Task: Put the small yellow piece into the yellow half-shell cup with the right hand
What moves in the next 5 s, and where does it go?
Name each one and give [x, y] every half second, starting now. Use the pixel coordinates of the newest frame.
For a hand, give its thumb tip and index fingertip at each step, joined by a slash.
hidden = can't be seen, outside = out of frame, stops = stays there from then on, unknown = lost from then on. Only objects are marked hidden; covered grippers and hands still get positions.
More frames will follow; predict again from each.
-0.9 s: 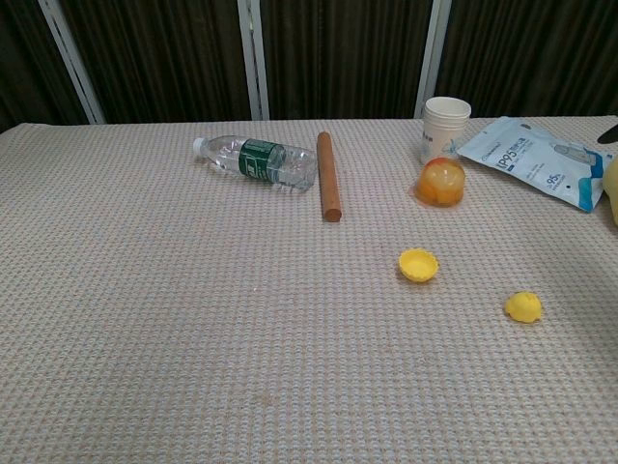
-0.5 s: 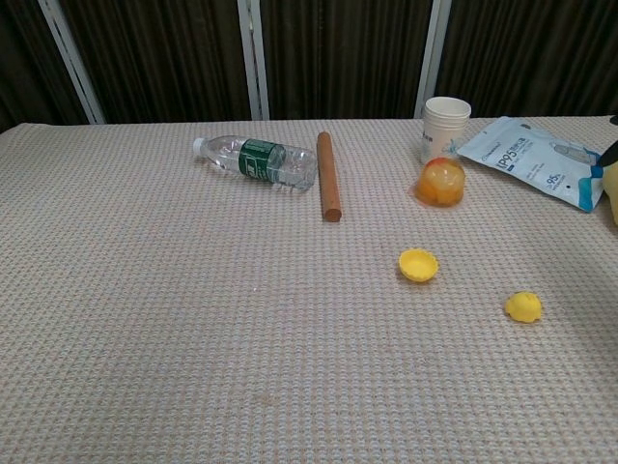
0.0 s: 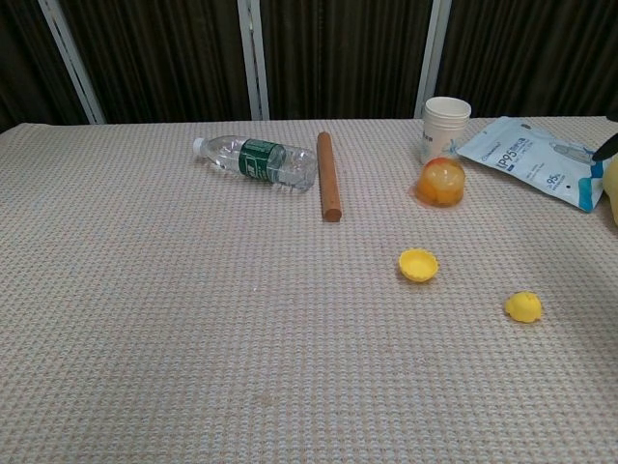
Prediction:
small yellow piece: [523, 307] [523, 307] [523, 307] [523, 307] [523, 307] [523, 307] [522, 306] [510, 290] [465, 257] [423, 251] [407, 257]
right robot hand: [616, 244]/[593, 159] [616, 256]/[576, 170] [551, 301]/[511, 222] [515, 322]/[479, 253] [532, 327]/[509, 277] [534, 326]/[522, 288] [529, 324]/[521, 288] [515, 308]/[508, 272] [471, 275]/[464, 239] [426, 266]/[420, 234] [410, 273]/[405, 241]

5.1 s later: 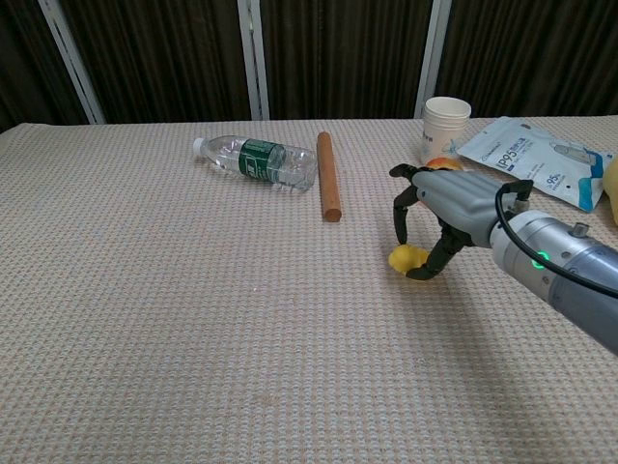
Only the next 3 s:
small yellow piece: [405, 259] [411, 257] [421, 254] [422, 259] stops
right robot hand: [408, 275]/[403, 243] [415, 271]/[409, 240] [425, 268]/[419, 238] [434, 267]/[422, 235] [463, 252]/[430, 184] [505, 226]/[453, 118] outside

